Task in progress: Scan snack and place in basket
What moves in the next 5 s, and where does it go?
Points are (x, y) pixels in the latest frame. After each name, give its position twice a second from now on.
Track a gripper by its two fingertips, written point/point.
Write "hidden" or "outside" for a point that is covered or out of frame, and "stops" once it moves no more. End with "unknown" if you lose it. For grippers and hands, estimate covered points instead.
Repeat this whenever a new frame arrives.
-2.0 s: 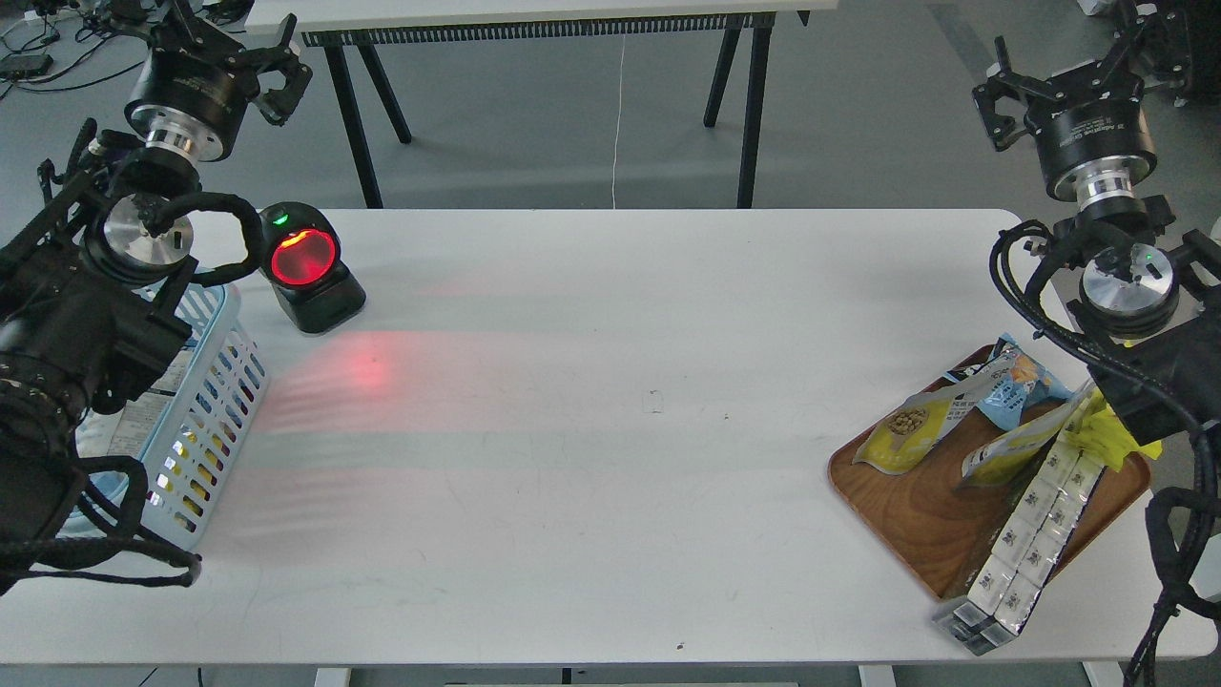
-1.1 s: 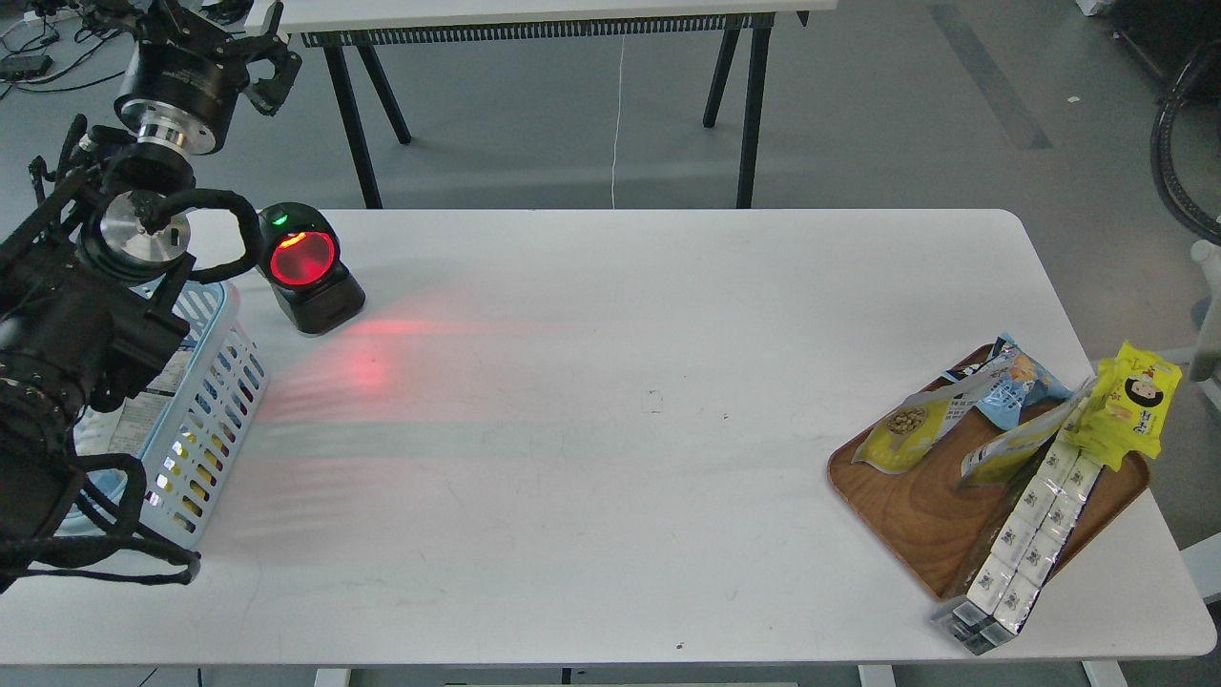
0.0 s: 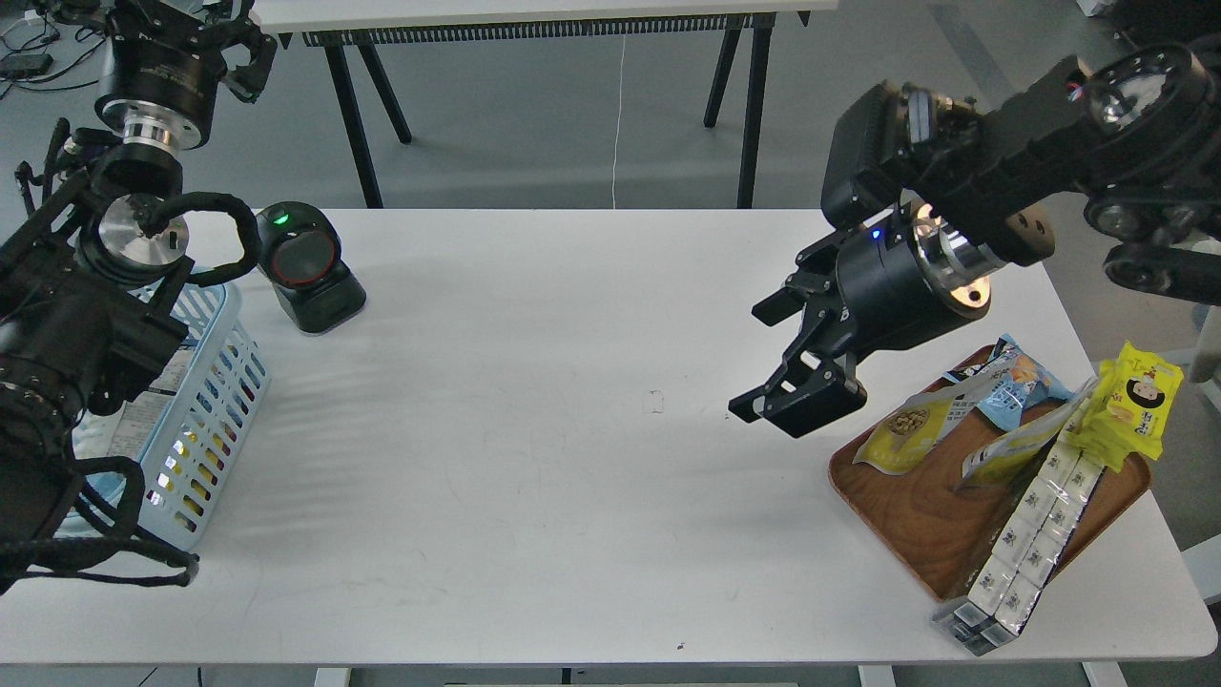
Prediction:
yellow and white snack pouch: (923, 422) (923, 422) (923, 422) (920, 420) (891, 387) (767, 303) (644, 291) (555, 338) (563, 342) (570, 354) (593, 374)
robot's right gripper: (736, 389)/(762, 306) (908, 481)/(904, 396) (947, 431)/(952, 375) (929, 398)/(929, 398) (912, 365)/(912, 365) (804, 272)/(804, 272) (652, 254)/(652, 254) (575, 317)/(575, 317) (578, 325)/(578, 325) (583, 339)/(583, 335) (581, 339)/(582, 331)

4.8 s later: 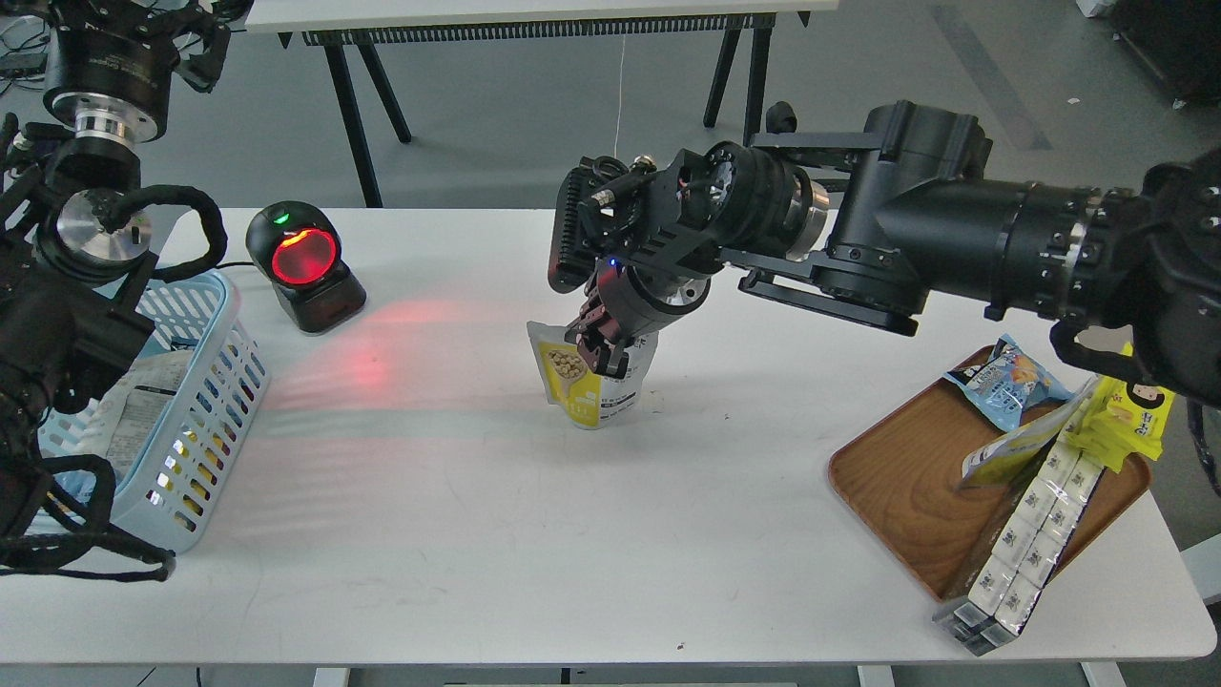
yellow and white snack pouch: (593, 374) (593, 374) (593, 374) (593, 374) (593, 374) (593, 374) (593, 374) (593, 375) (592, 373) (569, 345) (486, 308)
robot's left gripper: outside outside outside outside outside (656, 76)/(595, 79) (631, 356)/(593, 289) (618, 362)/(594, 321) (603, 347)/(598, 338) (604, 342)/(604, 342) (465, 264)/(465, 264)
robot's right gripper: (583, 341)/(584, 336) (547, 362)/(554, 301) (543, 201)/(593, 137) outside/(755, 21) outside outside outside/(1013, 49) outside/(1010, 40) outside/(1009, 36) outside/(1036, 26) outside/(1053, 21)

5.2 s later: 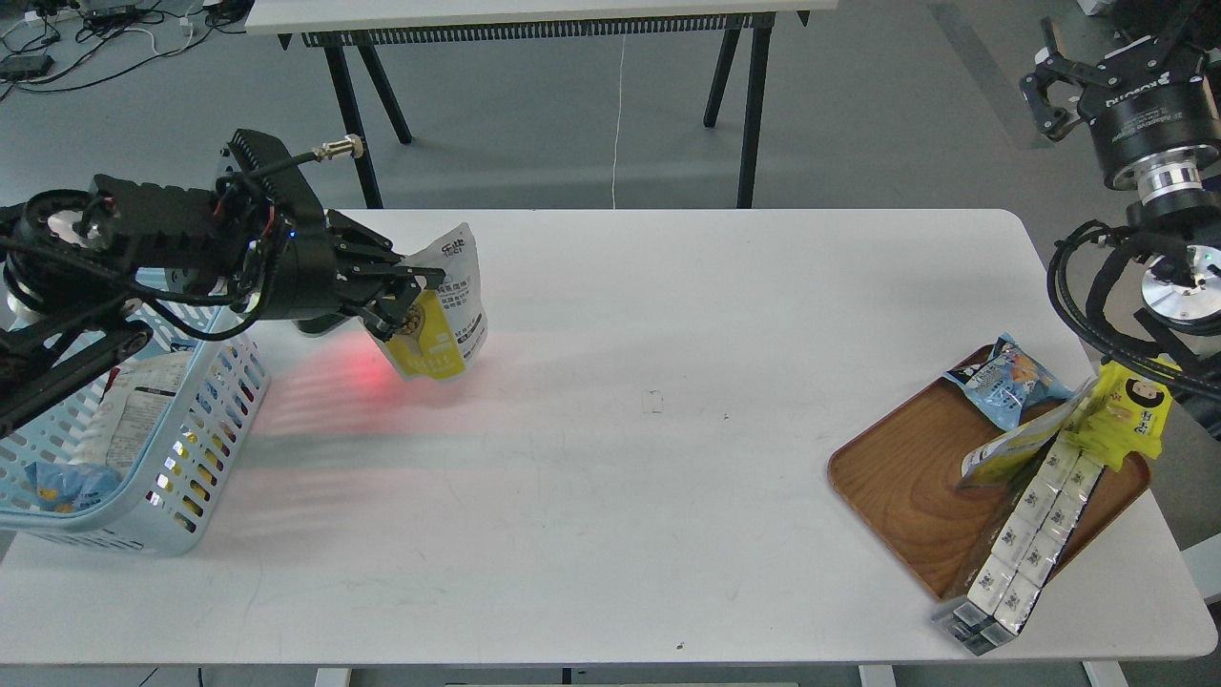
yellow and white snack pouch: (431, 305) (408, 305) (404, 296) (404, 294) (394, 294) (397, 285) (247, 226) (73, 255) (90, 327) (109, 355) (109, 357)
robot's left gripper: (436, 277)/(436, 277) (416, 279)/(416, 279) (411, 269)/(411, 269) (412, 268)/(412, 268) (400, 264)/(400, 264) (417, 262)/(417, 262) (253, 194)/(253, 194) (61, 221)/(61, 221) (87, 290)/(85, 288) (128, 295)/(75, 258) (82, 6)/(49, 53)
robot's right gripper: outside/(1053, 22) outside/(1053, 19) outside/(1053, 13) outside/(1052, 12) outside/(1042, 4) outside/(1046, 4) outside outside stops

